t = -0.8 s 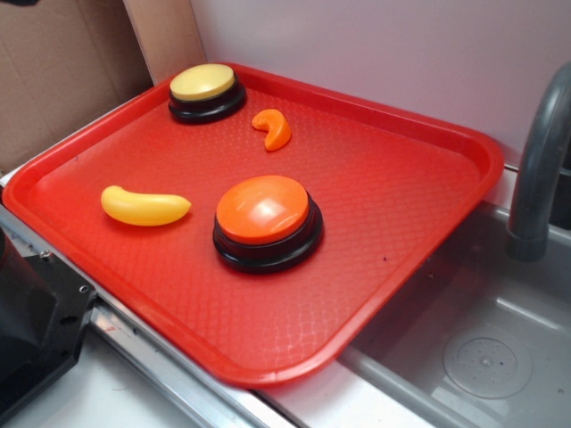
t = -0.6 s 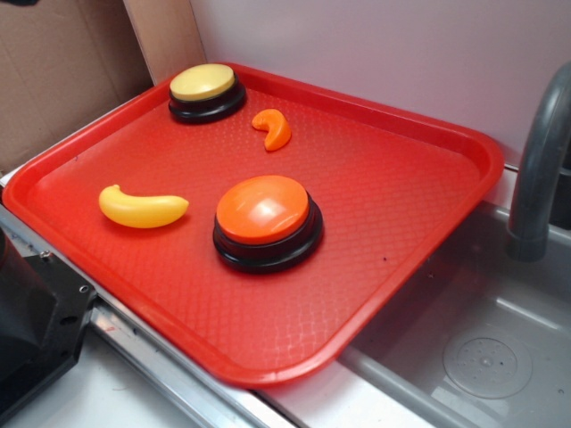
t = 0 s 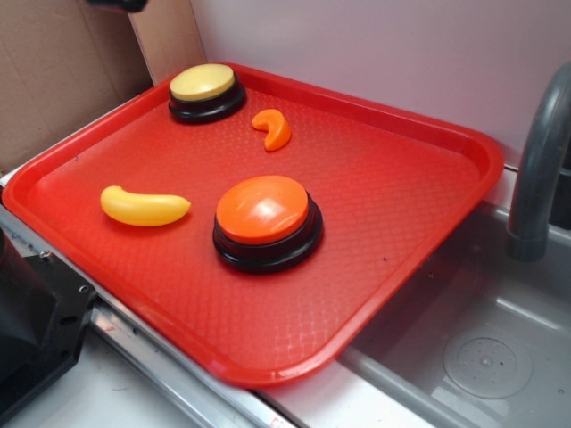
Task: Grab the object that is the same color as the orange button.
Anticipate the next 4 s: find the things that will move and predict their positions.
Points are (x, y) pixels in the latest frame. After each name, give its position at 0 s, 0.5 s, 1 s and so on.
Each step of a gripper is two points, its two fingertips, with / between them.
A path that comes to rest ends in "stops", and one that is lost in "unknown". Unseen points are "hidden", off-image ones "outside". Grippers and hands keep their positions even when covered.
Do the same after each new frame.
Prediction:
orange toy fruit slice: (273, 129) (273, 129) (273, 129) (273, 129) (273, 128) (274, 126) (275, 124) (269, 112) (265, 105)
robot's right gripper: (75, 1)/(134, 14) (161, 21)/(240, 18) (197, 71)/(266, 67) (229, 111)/(291, 104) (258, 139)/(319, 127) (261, 142)/(312, 133) (275, 137)/(308, 131) (281, 136)/(314, 133) (249, 67)/(282, 70)

